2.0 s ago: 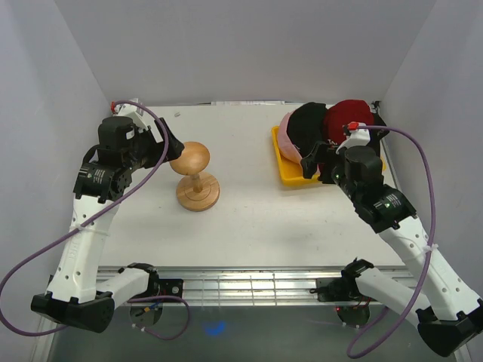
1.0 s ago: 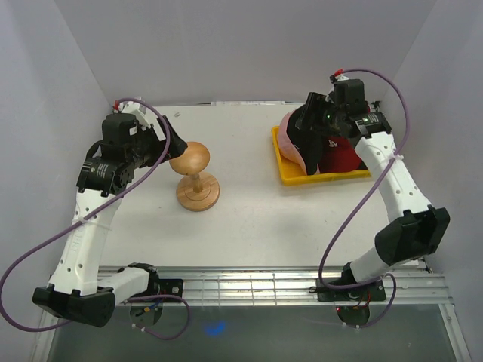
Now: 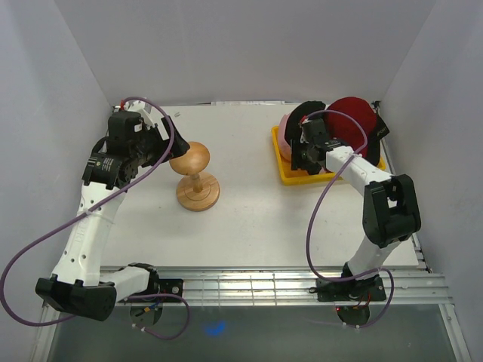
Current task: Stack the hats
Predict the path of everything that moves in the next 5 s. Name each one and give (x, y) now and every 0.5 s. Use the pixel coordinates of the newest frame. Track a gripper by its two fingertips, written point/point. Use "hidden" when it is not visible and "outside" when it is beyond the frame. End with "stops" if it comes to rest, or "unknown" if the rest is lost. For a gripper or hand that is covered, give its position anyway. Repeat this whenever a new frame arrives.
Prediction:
pink LA cap: (296, 141) (297, 139) (297, 138) (298, 137) (298, 133) (300, 125) (289, 125) (272, 109) (240, 122) (201, 145) (196, 164)
black NY cap: (309, 134) (309, 132) (310, 131) (311, 131) (315, 130) (327, 128) (327, 137) stops
robot's left gripper: (165, 153)/(188, 146) (165, 156)/(188, 149) (164, 156)/(187, 149) (163, 156)/(187, 149) (160, 155)/(184, 148) (159, 155)/(183, 148) (158, 155)/(182, 147) (151, 148)/(176, 140) (148, 121)/(172, 110) (146, 120)/(171, 108) (153, 140)/(178, 129)
robot's right gripper: (293, 168)/(305, 168) (293, 163)/(305, 160) (298, 164)/(307, 161) (298, 165)/(305, 163) (295, 158)/(295, 158) (302, 138)/(302, 138) (290, 138)/(290, 138) (282, 120)/(282, 120) (234, 125)/(234, 125) (206, 155)/(206, 155) (214, 180)/(214, 180)

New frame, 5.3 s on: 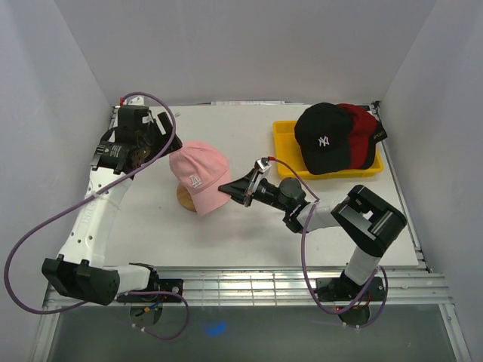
robot's left gripper: (158, 151)/(180, 142) (161, 155)/(182, 146) (163, 155)/(184, 148) (165, 158)/(186, 152) (167, 159)/(189, 154) (170, 162)/(192, 158) (174, 162)/(196, 157) (176, 163)/(199, 158) (176, 161)/(201, 157) (176, 159)/(202, 156) (174, 148)/(202, 145)
robot's right gripper: (219, 187)/(219, 187) (221, 192)/(222, 198) (221, 199)/(223, 204) (214, 198)/(218, 204) (213, 201)/(219, 207) (211, 197)/(219, 203) (220, 191)/(229, 197) (226, 176)/(236, 182) (221, 162)/(233, 169) (219, 161)/(231, 168) (232, 146)/(244, 152)

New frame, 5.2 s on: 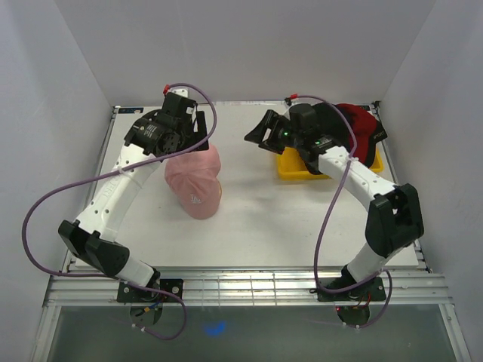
black NY cap: (324, 138) (324, 138) (324, 138) (324, 138) (324, 138) (319, 132) (306, 111) (258, 99) (291, 101) (307, 141) (306, 147)
robot's left gripper: (175, 147)/(202, 144) (176, 143)/(203, 141) (175, 143)/(203, 141) (175, 143)/(203, 141) (174, 143)/(201, 142) (172, 144)/(200, 142) (172, 145)/(200, 143) (173, 122)/(202, 117) (177, 128)/(205, 123) (178, 134)/(206, 130) (178, 138)/(206, 135)
robot's right gripper: (246, 138)/(259, 145) (311, 147)/(322, 159) (321, 160)/(332, 174) (323, 163)/(333, 178) (325, 159)/(330, 172) (325, 155)/(326, 156) (322, 125)/(322, 125) (271, 117)/(271, 117) (304, 126)/(304, 126) (318, 164)/(318, 164) (320, 166)/(324, 177)

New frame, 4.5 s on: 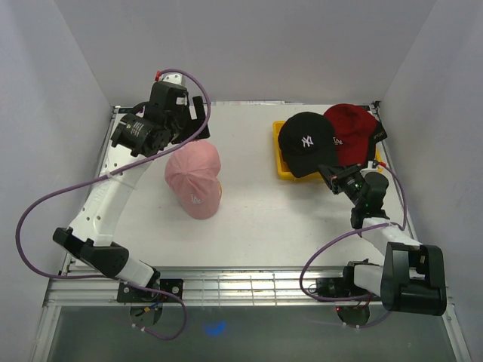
robot's right gripper: (318, 165)/(318, 166) (321, 166)/(326, 178) (330, 163)/(334, 174) (330, 160)/(334, 171) (329, 158)/(332, 169) (330, 154)/(332, 163) (329, 153)/(330, 162) (326, 157)/(327, 166) (324, 157)/(324, 166) (325, 155)/(325, 164) (320, 155)/(320, 163)

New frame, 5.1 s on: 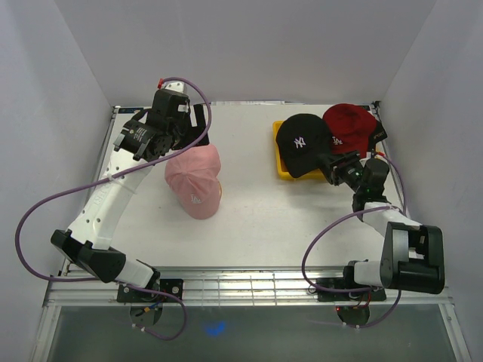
black NY cap: (304, 145) (304, 142) (302, 128) (297, 92) (239, 110) (210, 140) (194, 171) (198, 183) stops
robot's left gripper: (177, 140)/(205, 137) (176, 140)/(204, 137) (176, 140)/(203, 137) (175, 137)/(203, 134) (174, 104)/(203, 97) (166, 108)/(196, 102) (164, 126)/(193, 121) (166, 143)/(194, 139) (167, 153)/(194, 151) (157, 154)/(184, 147) (133, 180)/(148, 167)
robot's right gripper: (318, 155)/(318, 163) (313, 154)/(313, 159) (315, 139)/(315, 140) (311, 111)/(311, 111) (256, 128)/(256, 128) (227, 164)/(227, 164) (212, 192)/(212, 193) (214, 205)/(214, 205) (221, 216)/(223, 221) (229, 213)/(231, 219) (241, 173)/(250, 176)

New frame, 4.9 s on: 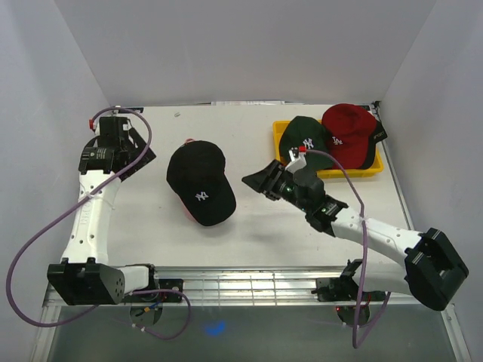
robot's left gripper: (129, 173)/(149, 158) (157, 208)/(160, 205) (166, 213)/(167, 211) (171, 207)/(172, 205) (174, 206)/(174, 205) (174, 205)/(174, 204) (175, 207)/(175, 206) (178, 206)/(178, 206) (172, 209)/(172, 209) (160, 211)/(166, 203) (161, 194)/(165, 188)
robot's right gripper: (243, 179)/(251, 184) (236, 189)/(245, 189) (229, 192)/(236, 191) (228, 192)/(232, 191) (228, 194)/(232, 193) (228, 196)/(231, 195) (222, 204)/(223, 204) (217, 210)/(218, 210) (214, 210)/(215, 210) (220, 204)/(222, 204) (225, 206)/(227, 206)

